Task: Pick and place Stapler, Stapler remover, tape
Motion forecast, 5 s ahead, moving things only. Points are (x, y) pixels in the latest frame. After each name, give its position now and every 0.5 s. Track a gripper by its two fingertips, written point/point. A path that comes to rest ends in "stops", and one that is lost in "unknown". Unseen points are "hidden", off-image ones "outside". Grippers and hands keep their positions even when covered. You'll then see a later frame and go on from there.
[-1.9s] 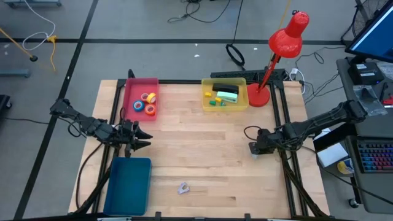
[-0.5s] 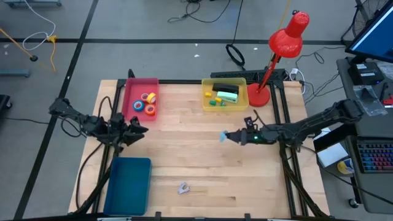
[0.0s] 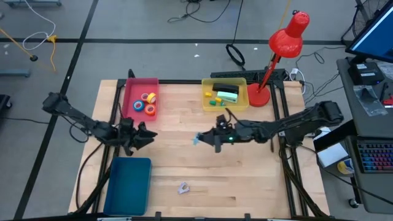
light blue staple remover: (196, 139) (177, 144) (173, 142) (173, 140) (173, 138) (171, 139) (170, 140) (168, 145) (158, 159) (134, 174) (127, 170)
robot's left gripper: (157, 135)/(154, 140) (167, 140)/(164, 146) (170, 144)/(168, 150) (171, 139)/(170, 145) (172, 138)/(171, 144) (173, 138)/(171, 143) (173, 141)/(171, 146) (171, 145)/(171, 146) (162, 160)/(162, 161) (138, 174)/(139, 175) (131, 168)/(132, 168)
robot's right gripper: (197, 136)/(197, 136) (178, 141)/(178, 141) (174, 139)/(174, 138) (174, 139)/(174, 138) (174, 135)/(174, 135) (170, 137)/(171, 137) (170, 136)/(170, 136) (170, 138)/(170, 137) (175, 155)/(176, 153) (176, 156)/(176, 154) (175, 148)/(175, 147)

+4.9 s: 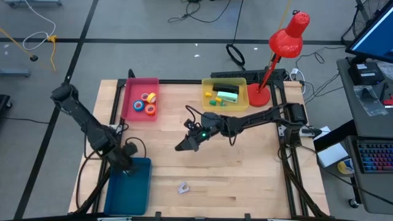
lavender staple remover: (183, 188) (183, 188) (183, 188) (183, 188) (183, 188) (183, 188) (183, 188) (183, 188) (183, 187) (181, 182) (179, 177)
robot's left gripper: (133, 169)/(134, 170) (130, 168)/(133, 171) (136, 171)/(139, 176) (144, 173)/(144, 176) (149, 168)/(147, 172) stops
robot's right gripper: (175, 149)/(175, 148) (175, 148)/(175, 146) (185, 167)/(183, 165) (192, 184)/(190, 181) (191, 186)/(189, 183) (185, 188)/(183, 184) (186, 193)/(184, 188) (187, 193)/(184, 188) (186, 190)/(186, 188) (185, 186)/(184, 185) (179, 181)/(179, 179)

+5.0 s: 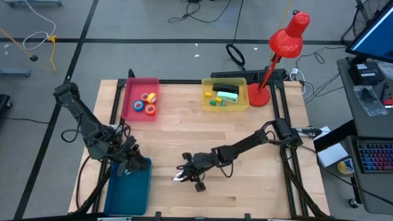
lavender staple remover: (179, 177) (169, 161) (163, 151) (163, 151) (163, 155) (161, 161) (149, 173) (134, 186) (127, 190) (127, 192) (130, 193)
robot's left gripper: (150, 165)/(148, 170) (151, 164)/(148, 170) (157, 150)/(157, 154) (163, 146)/(163, 149) (166, 151)/(166, 151) (163, 158)/(163, 158) (158, 169)/(158, 169) (139, 183)/(139, 183) (127, 186)/(127, 186) (129, 187)/(129, 187) (129, 188)/(131, 190)
robot's right gripper: (179, 181)/(179, 179) (169, 162)/(168, 161) (164, 154)/(164, 153) (164, 155)/(164, 153) (165, 156)/(164, 154) (166, 161)/(165, 156) (167, 159)/(166, 153) (169, 160)/(168, 153) (168, 150)/(168, 144) stops

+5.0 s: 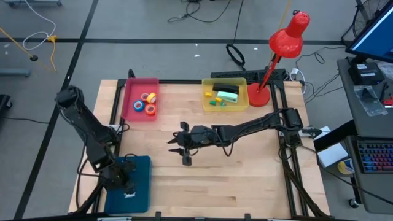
robot's left gripper: (129, 188)/(131, 190) (143, 163)/(143, 165) (144, 126)/(145, 127) (151, 113)/(152, 114) (149, 105)/(150, 106) (148, 105)/(149, 106) (144, 114)/(145, 115) (148, 119)/(149, 121) (149, 122)/(149, 124) (153, 129)/(152, 132) (153, 129)/(152, 132)
robot's right gripper: (168, 149)/(168, 143) (194, 128)/(195, 122) (220, 117)/(222, 111) (238, 112)/(240, 107) (249, 109)/(251, 104) (247, 114)/(249, 110) (251, 112)/(253, 108) (248, 115)/(250, 110) (247, 123)/(247, 119) (247, 126)/(247, 122) (248, 130)/(247, 126)

